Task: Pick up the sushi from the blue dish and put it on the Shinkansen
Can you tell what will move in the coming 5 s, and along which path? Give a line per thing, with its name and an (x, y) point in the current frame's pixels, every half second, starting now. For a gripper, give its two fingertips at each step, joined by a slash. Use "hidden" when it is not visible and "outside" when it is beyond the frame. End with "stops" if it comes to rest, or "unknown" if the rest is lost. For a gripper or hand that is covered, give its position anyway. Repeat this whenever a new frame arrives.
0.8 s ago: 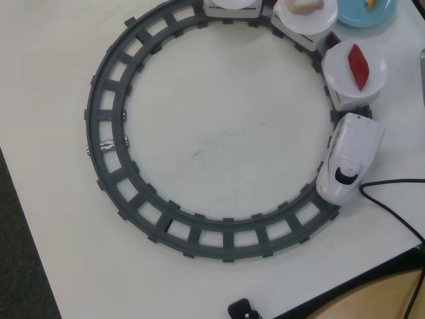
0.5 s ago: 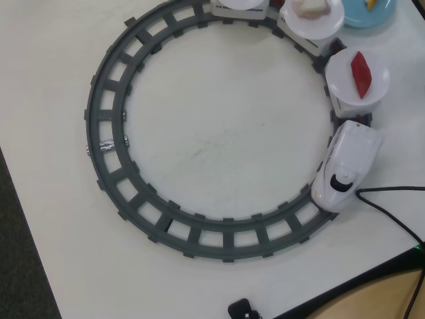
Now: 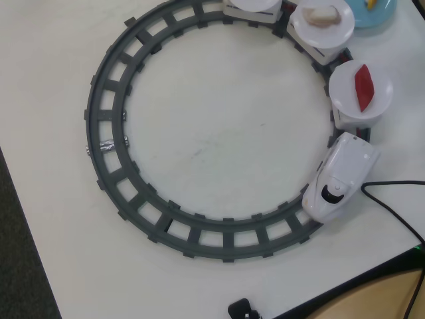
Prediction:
yellow egg sushi: (371, 0) (371, 0) (371, 0) (371, 0) (373, 3) hidden (345, 14) (341, 29) (350, 42) (353, 48) (355, 56)
white toy Shinkansen engine: (339, 177) (331, 187) (323, 196) (314, 206) (302, 215) (290, 222) (276, 228) (263, 232) (249, 235) (234, 237) (221, 237)
red tuna sushi: (364, 87) (364, 100) (364, 113) (365, 126) (361, 140) (356, 153) (351, 165) (344, 177) (336, 188) (326, 198) (316, 206)
pale pink and white sushi: (321, 16) (330, 26) (338, 35) (347, 45) (353, 57) (358, 70) (362, 82) (364, 94) (365, 107) (365, 120) (362, 132)
train car with white plate: (361, 93) (361, 105) (361, 118) (361, 130) (358, 142) (353, 156) (348, 168) (341, 179) (333, 189) (323, 199) (313, 207)
train car with white plate: (321, 25) (330, 35) (338, 45) (346, 55) (351, 66) (356, 78) (359, 91) (361, 103) (362, 115) (361, 128) (359, 139)
train car with white plate: (254, 0) (265, 1) (276, 1) (287, 2) (299, 9) (310, 16) (320, 24) (329, 33) (337, 43) (345, 53) (350, 63)
white robot gripper: outside outside outside (364, 1)/(376, 0) (366, 1)/(377, 0) outside (336, 24)/(343, 9) (336, 43)/(343, 23) (347, 56)/(350, 34) (349, 61)/(353, 39) (340, 63)/(351, 30)

